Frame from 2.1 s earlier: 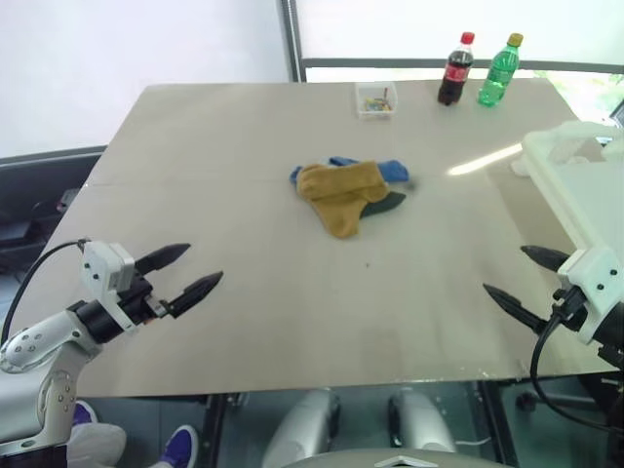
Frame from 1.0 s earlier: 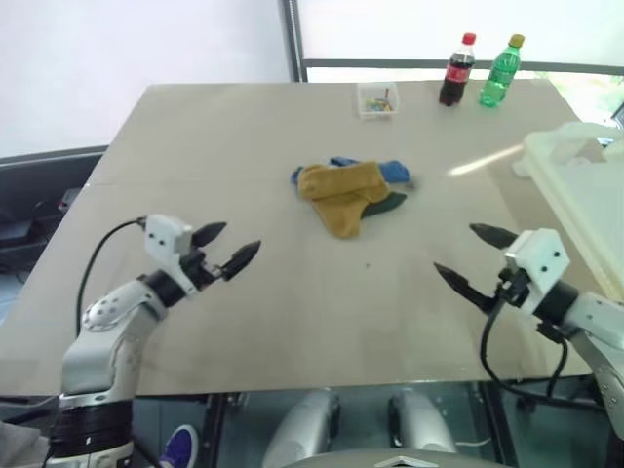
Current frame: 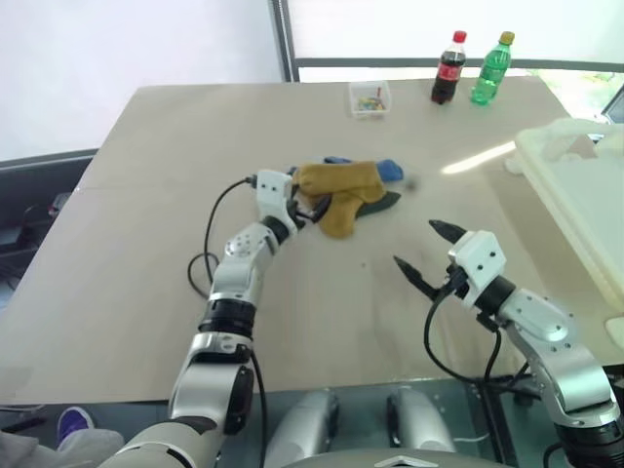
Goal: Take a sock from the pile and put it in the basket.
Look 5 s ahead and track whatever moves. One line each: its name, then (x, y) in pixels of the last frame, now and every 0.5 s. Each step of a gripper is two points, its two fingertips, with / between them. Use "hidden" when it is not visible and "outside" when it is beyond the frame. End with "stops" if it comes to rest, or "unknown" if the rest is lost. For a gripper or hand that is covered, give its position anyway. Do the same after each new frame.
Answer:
mustard yellow sock: (340, 180) (339, 180) (329, 187) (304, 241) (330, 299) (345, 301) (348, 298) (355, 299) (366, 301) (371, 309) (373, 312)
left gripper: (299, 185)/(331, 194) (300, 188)/(321, 190) (298, 204)/(303, 205) (277, 266)/(280, 269) (288, 305)/(291, 309) (296, 289)/(306, 300) (290, 273)/(305, 289) (293, 273)/(310, 290) (303, 281)/(323, 301) (304, 256)/(333, 278) (305, 217)/(337, 232)
right gripper: (428, 220)/(393, 255) (430, 222)/(394, 258) (432, 224)/(397, 259) (430, 229)/(396, 262) (434, 239)/(400, 273) (433, 247)/(401, 282) (416, 260)/(390, 300) (408, 275)/(391, 310) (412, 290)/(403, 309) (420, 274)/(408, 303) (438, 245)/(414, 277)

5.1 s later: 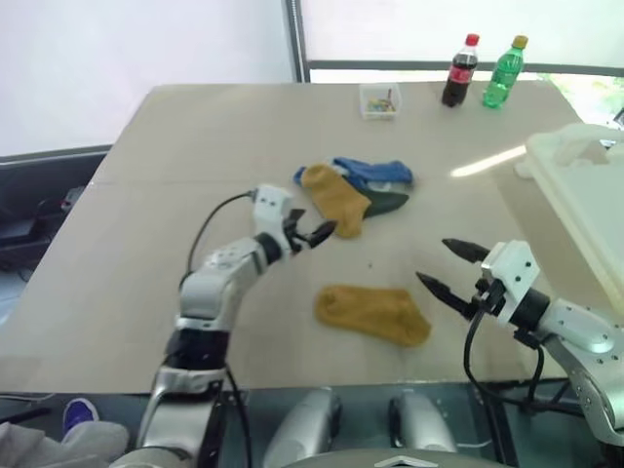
mustard yellow sock: (336, 201) (333, 201) (335, 201) (331, 206) (307, 231) (278, 263) (271, 274) (265, 279) (259, 284) (262, 294) (270, 285)
dark green sock: (367, 201) (364, 201) (365, 201) (362, 203) (355, 208) (350, 212) (348, 212) (343, 212) (337, 212) (337, 212) (346, 213)
left gripper: (305, 210)/(337, 222) (322, 218)/(351, 227) (328, 226)/(347, 232) (329, 234)/(331, 237) (297, 259)/(300, 261) (267, 288)/(270, 291) (264, 286)/(269, 291) (256, 262)/(265, 270) (248, 237)/(260, 250) (269, 278)/(271, 297) (285, 275)/(292, 290)
right gripper: (442, 240)/(415, 272) (445, 242)/(417, 273) (444, 244)/(417, 275) (444, 245)/(417, 277) (443, 245)/(416, 278) (433, 247)/(409, 281) (411, 247)/(389, 282) (377, 240)/(359, 276) (343, 233)/(329, 269) (372, 230)/(353, 268) (383, 230)/(363, 267)

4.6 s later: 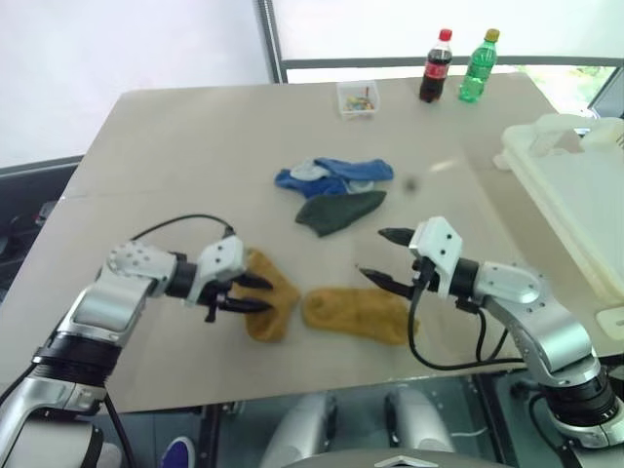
mustard yellow sock: (362, 313) (373, 311) (379, 310) (376, 310) (372, 311) (363, 310) stops
mustard yellow sock: (262, 294) (272, 282) (279, 270) (276, 262) (267, 261) (267, 262) (263, 260) (268, 250) (318, 260) (357, 282) (364, 292)
dark green sock: (337, 212) (348, 213) (352, 213) (348, 213) stops
left gripper: (273, 287)/(273, 307) (288, 273)/(297, 286) (296, 260)/(310, 266) (267, 246)/(287, 253) (222, 247)/(253, 256) (208, 250)/(240, 258) (207, 258)/(237, 262) (229, 252)/(242, 254) (280, 260)/(285, 263) (315, 273)/(319, 277) (320, 277)/(327, 286)
right gripper: (377, 231)/(358, 269) (384, 230)/(364, 267) (378, 229)/(359, 266) (355, 231)/(338, 268) (333, 237)/(318, 272) (313, 240)/(297, 273) (305, 252)/(297, 268) (304, 248)/(299, 255) (355, 257)/(350, 264) (401, 285)/(393, 293) (408, 304)/(400, 313)

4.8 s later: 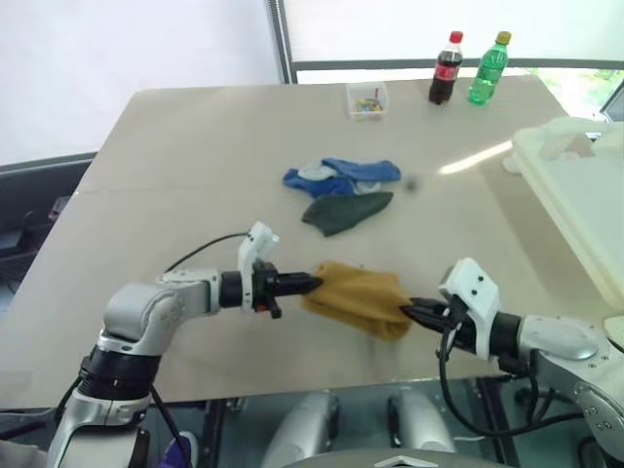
mustard yellow sock: (359, 306) (361, 306) (363, 305) (362, 304) (359, 302) (348, 297) (347, 297) (345, 296) (347, 296) (359, 300) (366, 300)
mustard yellow sock: (363, 291) (365, 295) (366, 298) (363, 296) (359, 296) (348, 292) (347, 292) (345, 291) (347, 291) (359, 294) (367, 294)
left gripper: (320, 278)/(324, 282) (320, 277)/(331, 292) (318, 273)/(332, 297) (313, 266)/(322, 288) (338, 274)/(342, 278) (299, 259)/(312, 267) (304, 265)/(316, 273) (315, 272)/(322, 277) (327, 279)/(330, 282) (347, 288)/(350, 292) (380, 298)/(383, 302)
right gripper: (407, 300)/(399, 308) (410, 310)/(403, 321) (415, 308)/(405, 325) (414, 272)/(398, 300) (385, 283)/(381, 294) (392, 254)/(378, 295) (389, 263)/(376, 298) (378, 282)/(370, 301) (370, 298)/(366, 303) (371, 297)/(368, 302) (380, 297)/(377, 303)

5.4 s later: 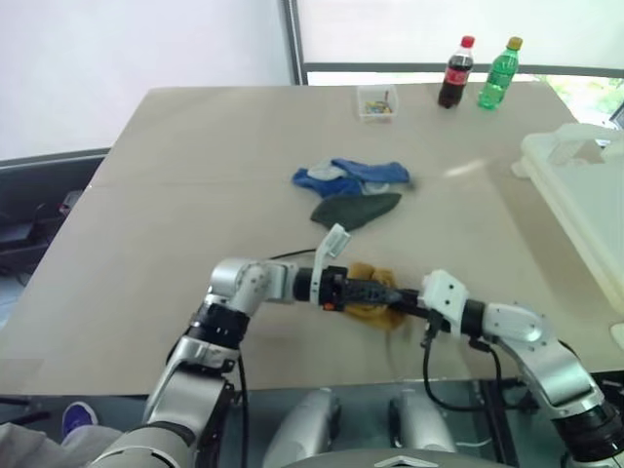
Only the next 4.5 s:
mustard yellow sock: (375, 298) (375, 297) (374, 295) (375, 295) (376, 294) (437, 262) (510, 224) (583, 185) (579, 183) (575, 180)
mustard yellow sock: (376, 292) (376, 292) (375, 292) (376, 292) (377, 291) (438, 259) (511, 221) (584, 182) (580, 180) (576, 177)
dark green sock: (352, 212) (352, 212) (351, 212) (351, 212) (352, 214) (351, 214) (348, 213) (344, 212) stops
left gripper: (399, 293)/(402, 297) (371, 271)/(377, 284) (337, 257)/(348, 283) (324, 267)/(338, 302) (319, 259)/(336, 296) (329, 247)/(348, 284) (342, 236)/(361, 272) (355, 224)/(375, 261) (323, 218)/(349, 248) (288, 209)/(318, 232)
right gripper: (390, 293)/(387, 301) (386, 266)/(374, 285) (381, 244)/(361, 271) (395, 270)/(374, 291) (389, 281)/(379, 291) (448, 253)/(441, 260) (519, 218)/(513, 225) (589, 184)/(585, 190) (596, 173)/(573, 180) (538, 193)/(495, 208)

